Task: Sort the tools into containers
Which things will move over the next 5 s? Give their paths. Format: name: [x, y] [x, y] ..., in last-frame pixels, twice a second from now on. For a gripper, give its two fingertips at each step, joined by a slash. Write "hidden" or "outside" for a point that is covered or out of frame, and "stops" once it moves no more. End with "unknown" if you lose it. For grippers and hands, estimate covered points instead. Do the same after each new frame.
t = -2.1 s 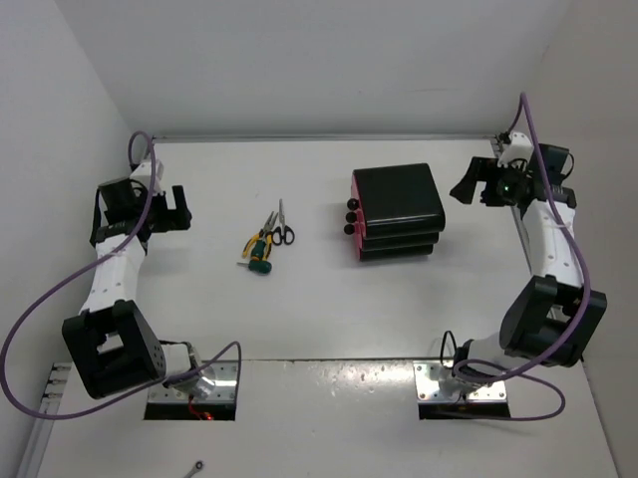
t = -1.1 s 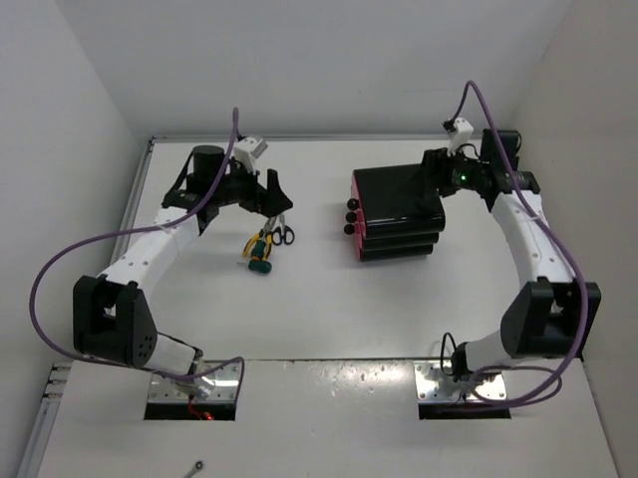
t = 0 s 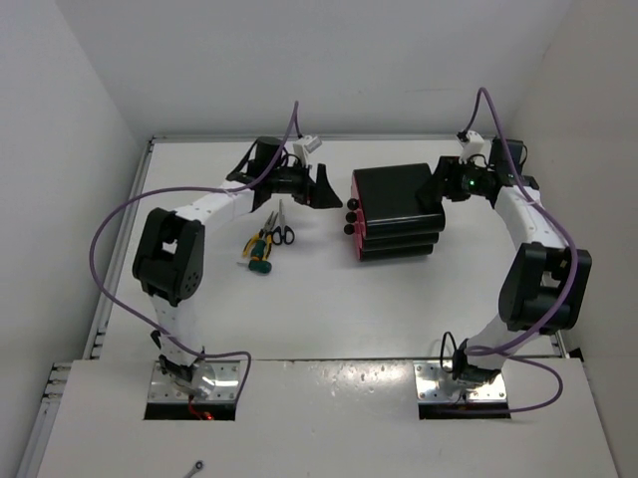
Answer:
pink drawer with black knob: [391, 200] [391, 200] [391, 200] [385, 201] [371, 202] [361, 203] stops
robot's left gripper: [326, 196]/[341, 203] [346, 197]/[354, 202] [352, 208]/[356, 210] [344, 210]/[347, 211] [328, 211]/[330, 213] [315, 211]/[320, 212] [300, 205]/[313, 211] [261, 218]/[278, 242] [252, 257]/[253, 289] [263, 254]/[260, 285] [268, 256]/[266, 274]

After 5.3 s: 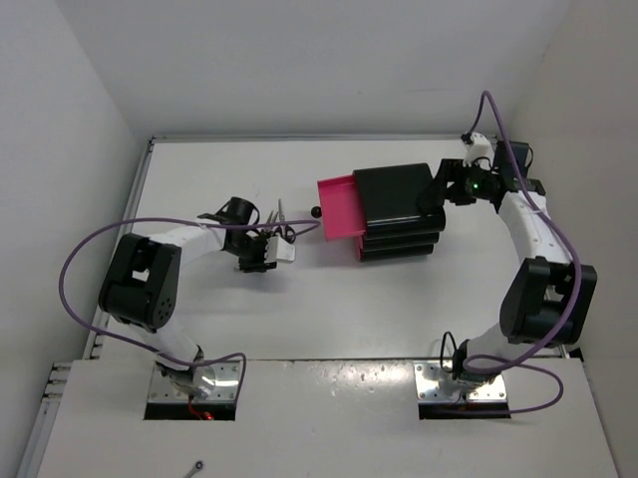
stubby green screwdriver: [257, 266] [267, 222] [310, 187] [332, 184] [339, 186] [333, 194] stops
robot's left gripper: [267, 258]/[266, 270] [281, 220]/[282, 232] [317, 165]/[323, 176] [343, 167]/[349, 175] [348, 171]/[354, 179] [344, 167]/[355, 181] [281, 147]/[304, 164] [245, 238]/[262, 248] [250, 249]/[265, 256] [252, 248]/[267, 255] [258, 245]/[265, 248]
robot's right gripper: [421, 196]/[440, 195] [422, 189]/[442, 187] [412, 177]/[431, 173] [410, 179]/[429, 175] [409, 181]/[428, 177] [409, 181]/[428, 177] stops

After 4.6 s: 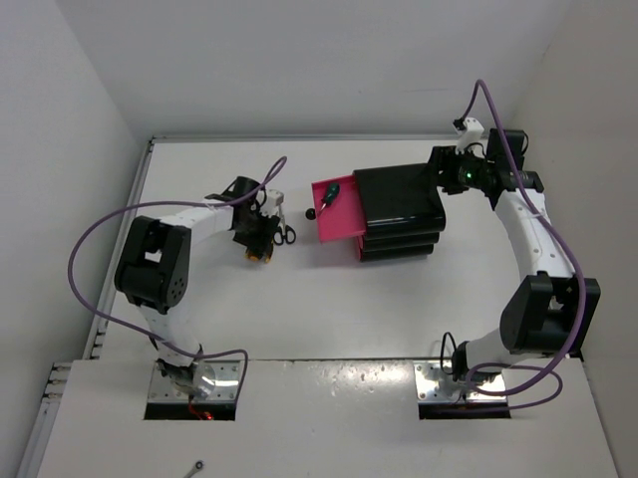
stubby green screwdriver: [329, 196] [329, 196] [329, 196] [329, 196] [329, 196] hidden [316, 201] stops
green screwdriver with orange cap: [258, 248] [258, 237] [259, 211] [307, 212] [330, 214] [331, 215] [319, 218] stops
robot's left gripper: [254, 246]/[268, 252] [257, 246]/[264, 249] [256, 208]/[264, 211] [315, 214]/[320, 218] [333, 209]/[339, 213] [334, 209]/[344, 216] [327, 178]/[339, 187] [275, 221]/[286, 221] [286, 228]/[291, 224] [293, 230]/[297, 223] [297, 226]/[298, 221]

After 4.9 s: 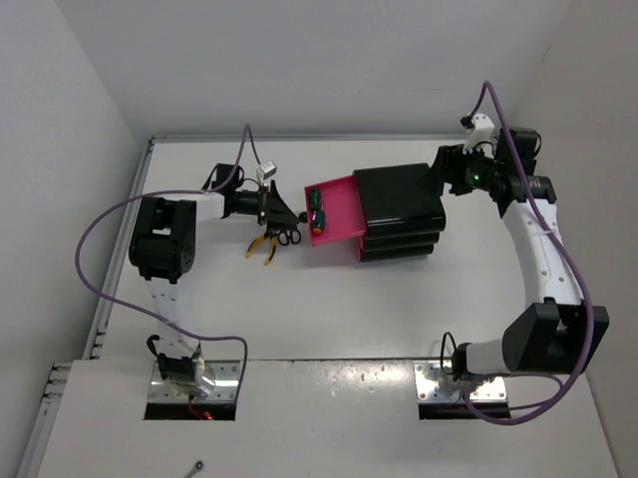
pink drawer with black knob: [345, 208] [345, 208] [346, 208] [351, 203] [370, 204] [380, 201] [396, 202] [400, 200] stops
stubby green screwdriver: [315, 201] [315, 201] [317, 200] [322, 192] [340, 197] [351, 193] hidden hidden hidden hidden hidden
green screwdriver with orange cap: [318, 219] [318, 219] [320, 219] [324, 210] [345, 215] [356, 211] hidden hidden hidden hidden hidden
robot's left gripper: [296, 226]/[298, 220] [301, 225]/[302, 220] [308, 224]/[309, 221] [312, 213]/[313, 211] [331, 220]/[333, 218] [341, 214]/[343, 213] [358, 217]/[359, 216] [365, 214]/[367, 213] [366, 215]/[369, 213] [354, 217]/[359, 215] [316, 224]/[324, 237]

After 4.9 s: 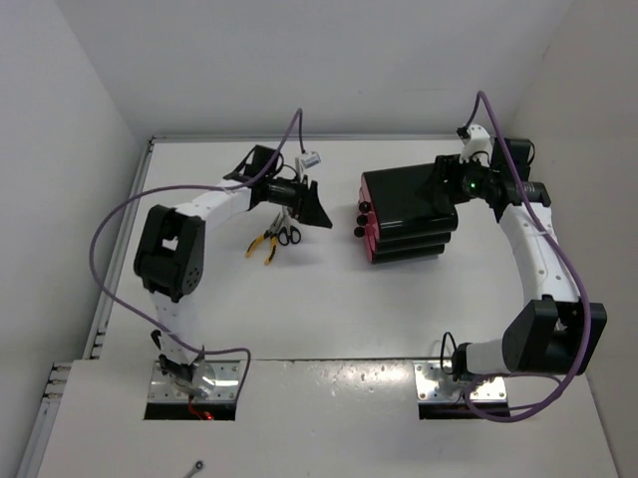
pink drawer with black knob: [400, 215] [400, 215] [400, 215] [401, 214] [402, 214] [401, 214] [386, 216] [368, 219] [366, 219] stops
robot's left gripper: [324, 218]/[331, 225] [326, 226]/[330, 246] [352, 217]/[354, 238] [359, 214]/[361, 233] [365, 210]/[368, 226] [366, 213]/[367, 222] [347, 216]/[349, 225] [329, 221]/[331, 230] [328, 218]/[331, 228] [325, 217]/[327, 225] [315, 212]/[323, 230]

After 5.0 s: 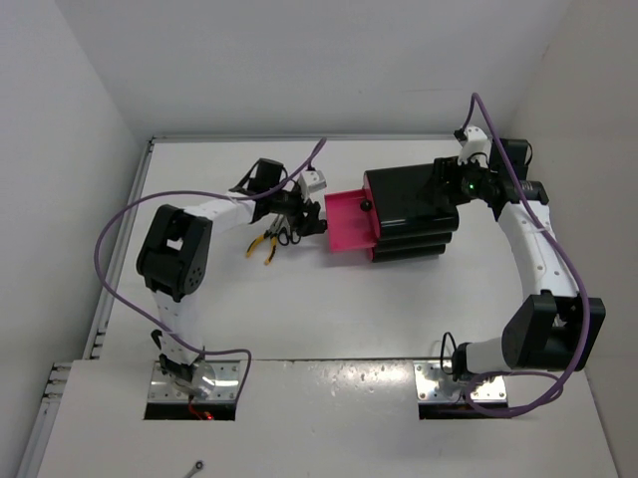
yellow-handled pliers: [266, 239] [266, 239] [266, 239] [266, 239] [266, 239] [266, 239] [267, 237] [268, 234] [295, 211] [320, 223] [334, 217]
robot's left gripper: [315, 210]/[323, 228] [262, 187]/[283, 192] [232, 216]/[260, 221] [226, 225]/[252, 233] [241, 240]/[257, 245] [245, 245]/[257, 249] [254, 245]/[254, 245] [252, 245]/[254, 246] [272, 218]/[274, 219] [308, 224]/[309, 225] [316, 219]/[317, 220]

